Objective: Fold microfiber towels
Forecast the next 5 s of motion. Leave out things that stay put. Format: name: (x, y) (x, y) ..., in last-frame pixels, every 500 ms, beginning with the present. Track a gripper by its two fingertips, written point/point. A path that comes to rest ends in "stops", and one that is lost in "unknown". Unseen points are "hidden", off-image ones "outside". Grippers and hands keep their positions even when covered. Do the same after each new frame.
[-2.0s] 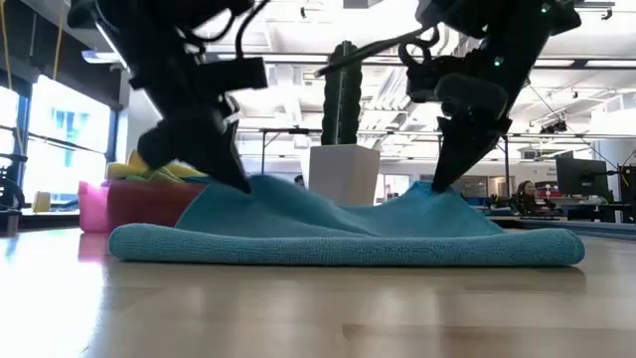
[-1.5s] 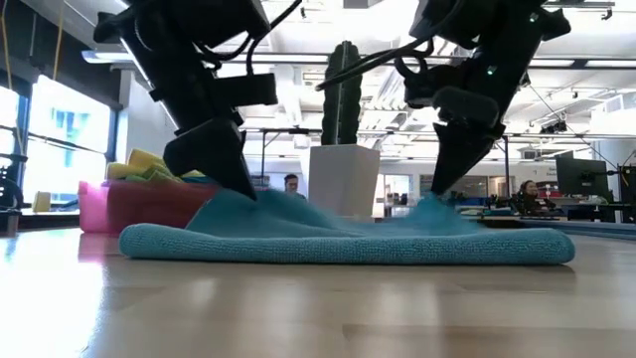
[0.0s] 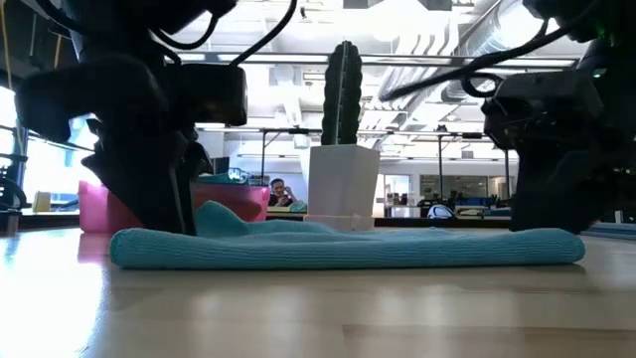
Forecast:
teal microfiber towel: (346, 245) (370, 249) (407, 251) (474, 252) (475, 238) (460, 220) (432, 224) (414, 235) (419, 250) (417, 262) (393, 261)
robot's left gripper: (173, 261)/(161, 264) (200, 253)/(191, 249) (209, 230)/(200, 224) (223, 165)/(213, 151) (203, 102)/(188, 84) (157, 56)/(135, 36) (121, 24)/outside (123, 24)/outside outside (197, 31)/outside (290, 165)/(239, 180)
robot's right gripper: (514, 234)/(536, 251) (560, 244)/(581, 264) (591, 264)/(592, 265) outside (563, 140)/(563, 140) (452, 125)/(452, 125) (419, 156)/(419, 156) (302, 48)/(328, 111) (544, 81)/(486, 107) outside/(572, 281) (589, 342)/(507, 289)

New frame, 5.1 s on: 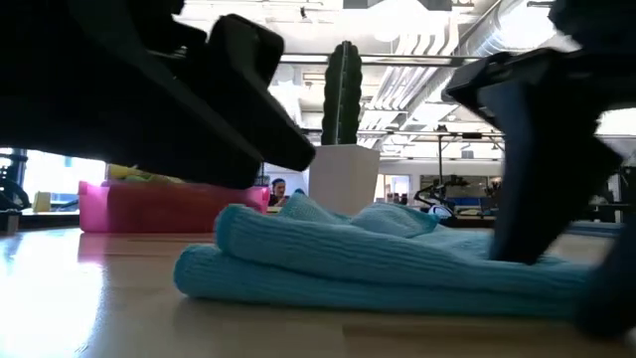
teal microfiber towel: (388, 261) (335, 252) (290, 240) (273, 220) (257, 199) (276, 145) (295, 115) (287, 129) (263, 130) (263, 140) (281, 162)
robot's left gripper: (309, 155)/(259, 169) (293, 219)/(253, 253) (291, 264)/(261, 297) (261, 297)/(257, 301) (224, 230)/(223, 230) (311, 16)/(311, 16) (296, 78)/(296, 78) (287, 80)/(288, 80) (280, 76)/(280, 76) (274, 91)/(274, 91) (307, 94)/(308, 94)
robot's right gripper: (549, 332)/(483, 285) (331, 275)/(328, 256) (306, 260)/(306, 247) (303, 234)/(304, 226) (381, 61)/(372, 77) (443, 4)/(431, 24) (456, 30)/(442, 40) (452, 31)/(439, 40) (459, 38)/(444, 45) (469, 47)/(454, 53) (493, 33)/(474, 43)

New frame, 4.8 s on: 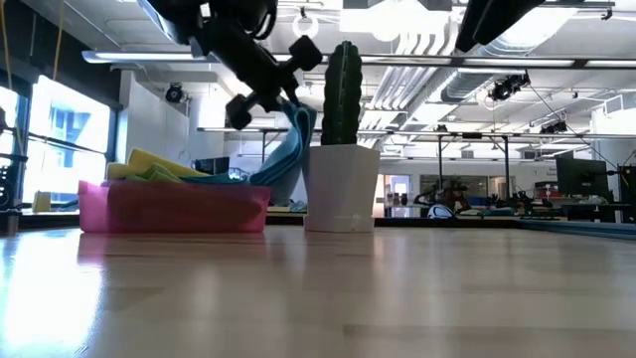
teal microfiber towel: (284, 159) (275, 166) (231, 142) (174, 159) (167, 166) stops
robot's left gripper: (299, 110)/(299, 110) (289, 119)/(290, 119) (216, 109)/(217, 109) (142, 140)/(144, 141) (122, 121)/(131, 126) (140, 63)/(145, 62) (129, 22)/(128, 7) (172, 44)/(171, 29) (166, 128)/(171, 120) (154, 162)/(160, 158) (156, 159)/(160, 152)
robot's right gripper: (478, 43)/(461, 50) (510, 23)/(488, 35) (511, 21)/(489, 35) (500, 23)/(481, 35) outside/(487, 9) (488, 65)/(482, 68) (482, 86)/(476, 95) (485, 105)/(480, 115) (484, 125)/(479, 134) (480, 135)/(479, 142) (481, 136)/(480, 142)

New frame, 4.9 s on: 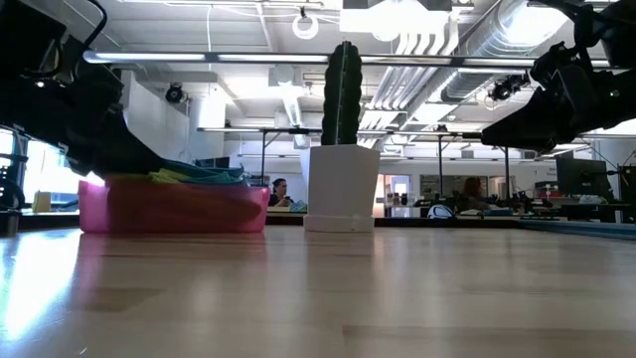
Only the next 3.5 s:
robot's left gripper: (155, 166)/(159, 160) (162, 132)/(168, 121) (159, 126)/(167, 115) (141, 121)/(152, 111) (136, 120)/(147, 110) stops
robot's right gripper: (480, 136)/(479, 142) (481, 122)/(480, 131) (477, 131)/(479, 138) (481, 143)/(490, 148) (485, 146)/(495, 150) stops

